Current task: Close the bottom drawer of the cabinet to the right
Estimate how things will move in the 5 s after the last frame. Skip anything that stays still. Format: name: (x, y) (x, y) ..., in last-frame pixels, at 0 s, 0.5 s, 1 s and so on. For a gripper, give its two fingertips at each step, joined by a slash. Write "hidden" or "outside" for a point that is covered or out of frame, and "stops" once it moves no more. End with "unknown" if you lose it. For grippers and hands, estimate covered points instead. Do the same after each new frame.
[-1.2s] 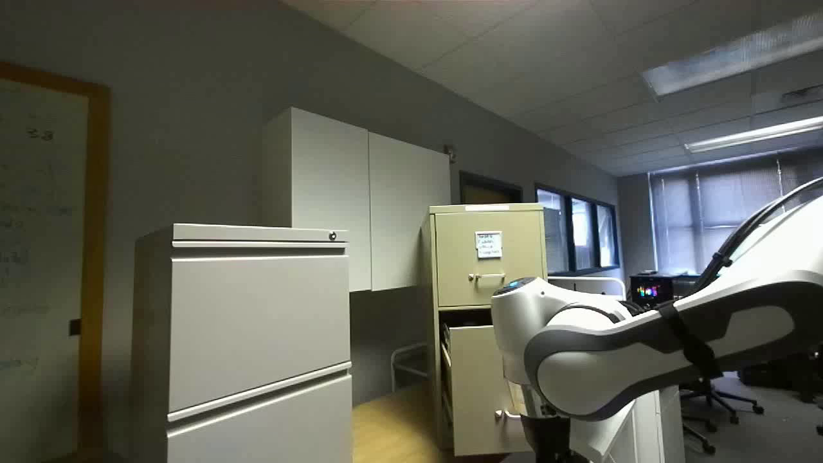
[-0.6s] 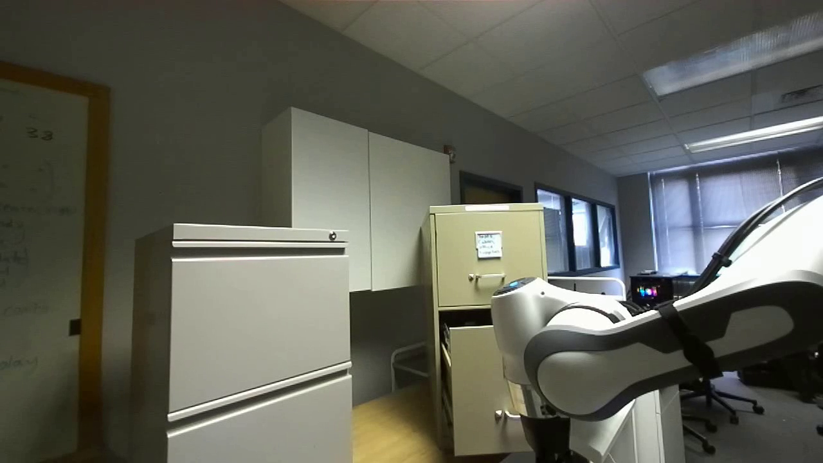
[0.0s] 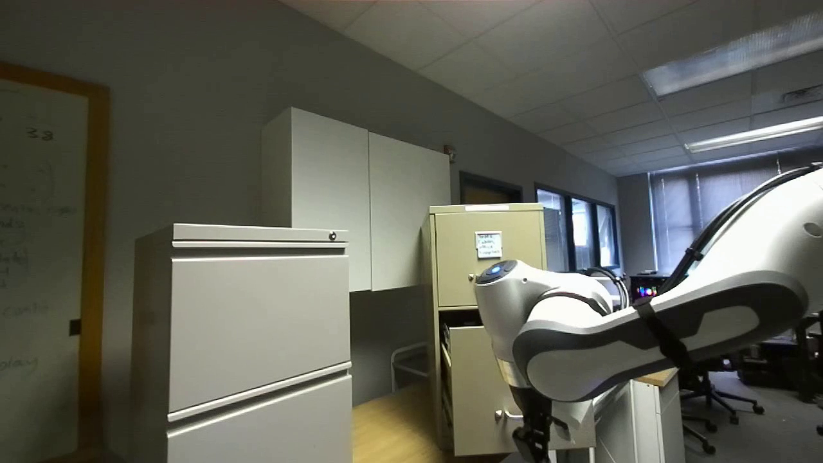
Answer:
beige metal file drawer: (518, 387) (518, 387) (513, 380) (506, 371) (500, 363) (499, 361) stops
gripper: (565, 436)/outside (513, 383)/(511, 390) (494, 381)/(494, 382) (491, 359)/(491, 359) (487, 355)/(487, 355) (504, 359)/(504, 359) (515, 360)/(513, 362) (515, 357)/(515, 357) (512, 353)/(512, 353) (516, 350)/(516, 350) (526, 346)/(526, 346)

